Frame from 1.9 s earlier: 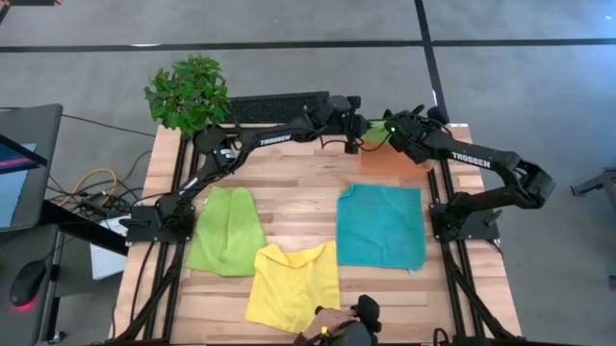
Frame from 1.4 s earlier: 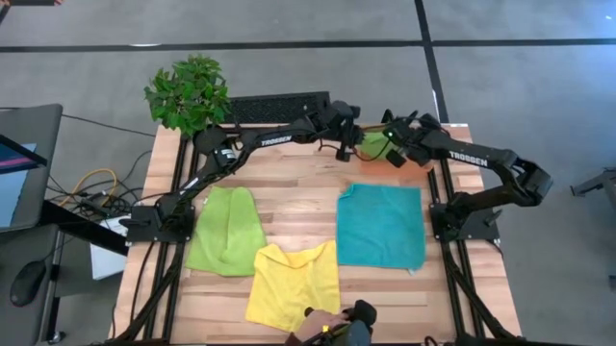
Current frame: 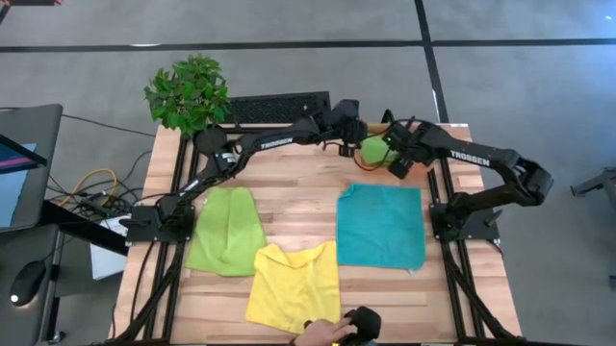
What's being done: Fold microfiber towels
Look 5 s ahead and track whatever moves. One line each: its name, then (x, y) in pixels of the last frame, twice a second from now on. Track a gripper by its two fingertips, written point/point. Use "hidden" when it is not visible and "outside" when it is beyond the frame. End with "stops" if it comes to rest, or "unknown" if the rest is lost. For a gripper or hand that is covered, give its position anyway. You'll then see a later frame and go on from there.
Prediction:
robot's left gripper: (362, 125)/(362, 131) (360, 126)/(360, 133) (334, 164)/(333, 169) (327, 198)/(326, 204) (325, 223)/(325, 230) (333, 244)/(332, 252) (343, 253)/(343, 260) (349, 251)/(350, 258) (349, 250)/(350, 258) (351, 253)/(351, 260) (354, 261)/(353, 267)
robot's right gripper: (405, 156)/(413, 145) (395, 146)/(405, 136) (389, 147)/(399, 136) (392, 194)/(396, 179) (409, 239)/(408, 223) (421, 264)/(421, 249) (417, 270)/(418, 255) (415, 269)/(417, 255) (416, 265)/(417, 260) (422, 257)/(422, 256) (424, 253)/(424, 252)

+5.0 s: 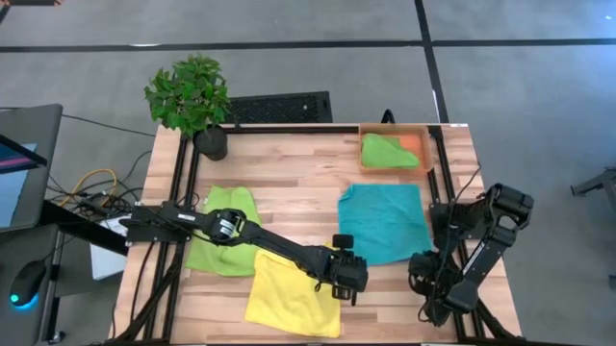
teal microfiber towel: (383, 224) (384, 223) (384, 222) (386, 219) (384, 214) (383, 208) stops
robot's left gripper: (354, 261)/(353, 267) (354, 259)/(354, 266) (352, 259)/(352, 264) (355, 250)/(355, 250) (353, 223)/(353, 223) (346, 200)/(346, 200) (344, 195)/(344, 196) (345, 190)/(348, 198) (349, 201)/(350, 211) (353, 221)/(352, 231) (355, 217)/(355, 227)
robot's right gripper: (424, 253)/(424, 252) (425, 248)/(425, 247) (425, 247)/(425, 246) (427, 240)/(428, 239) (416, 225)/(416, 224) (420, 200)/(420, 200) (418, 192)/(420, 191) (416, 193)/(422, 188) (406, 202)/(415, 192) (403, 222)/(412, 209) (403, 230)/(410, 217)

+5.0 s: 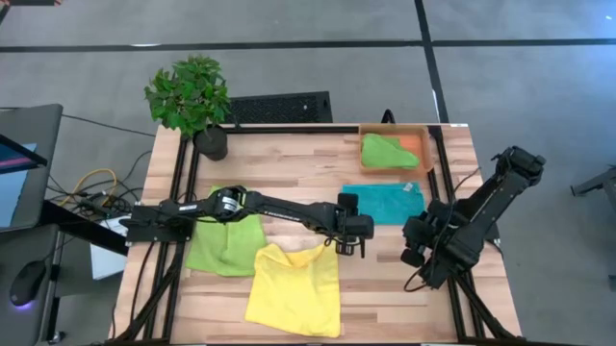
teal microfiber towel: (382, 204) (382, 204) (376, 204) (371, 205) (380, 207) (389, 207) (397, 207) (399, 208) (399, 210) stops
robot's left gripper: (355, 217)/(355, 227) (352, 216)/(352, 226) (339, 215)/(339, 216) (334, 212)/(334, 212) (364, 215)/(364, 215) (385, 209)/(385, 209) (397, 202)/(397, 202) (401, 201)/(401, 201) (402, 198)/(403, 204) stops

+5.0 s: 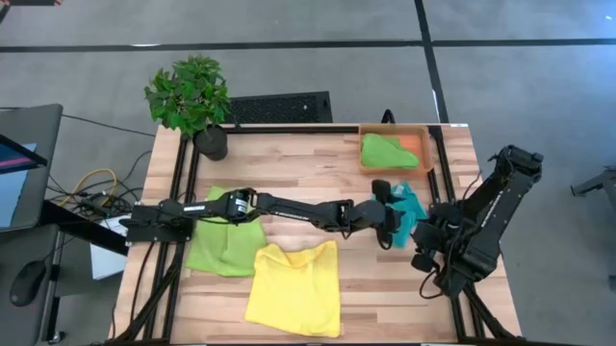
teal microfiber towel: (400, 213) (400, 213) (398, 213) (387, 213) (375, 213) (367, 212) stops
robot's left gripper: (403, 197)/(404, 209) (386, 203)/(387, 214) (378, 203)/(379, 214) (360, 202)/(361, 213) (345, 205)/(344, 216) (345, 212)/(345, 224) (326, 223)/(327, 235) stops
robot's right gripper: (410, 234)/(417, 220) (410, 234)/(417, 220) (410, 234)/(417, 220) (410, 234)/(417, 220) (410, 235)/(416, 220) (393, 255)/(392, 239) (376, 247)/(374, 233) (373, 251)/(369, 237) (369, 247)/(367, 233) (364, 249)/(362, 236) (368, 243)/(368, 237)

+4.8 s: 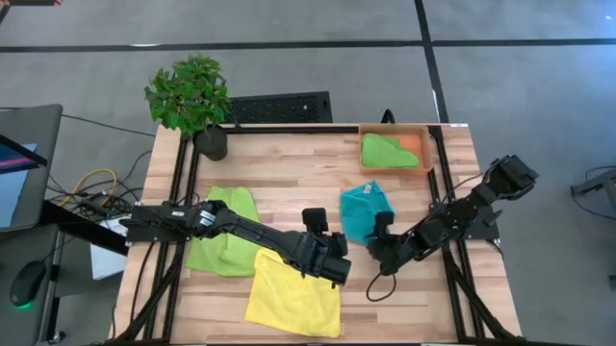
robot's right gripper: (368, 246)/(367, 235) (371, 238)/(370, 237) (371, 209)/(370, 208) (362, 192)/(361, 192) (356, 191)/(356, 190) (363, 190)/(363, 190) (352, 187)/(352, 186) (366, 192)/(366, 192) (375, 196)/(374, 194) (378, 211)/(376, 201) (376, 218)/(376, 204)

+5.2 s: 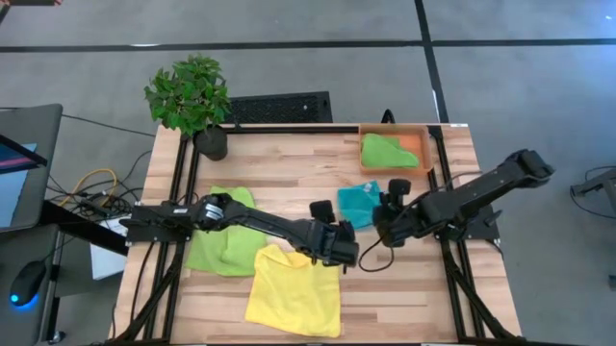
robot's left gripper: (332, 220)/(335, 232) (353, 227)/(353, 239) (349, 223)/(349, 234) (347, 217)/(348, 229) (343, 212)/(344, 219) (345, 216)/(345, 216) (357, 217)/(357, 217) (358, 219)/(358, 219) (360, 216)/(360, 216) stops
robot's right gripper: (380, 215)/(381, 201) (387, 233)/(387, 217) (388, 240)/(388, 224) (388, 240)/(387, 224) (388, 240)/(387, 224) (389, 245)/(388, 229) (389, 240)/(387, 227) (379, 227)/(379, 216) (375, 227)/(375, 216) (376, 220)/(377, 209) (373, 218)/(375, 207)

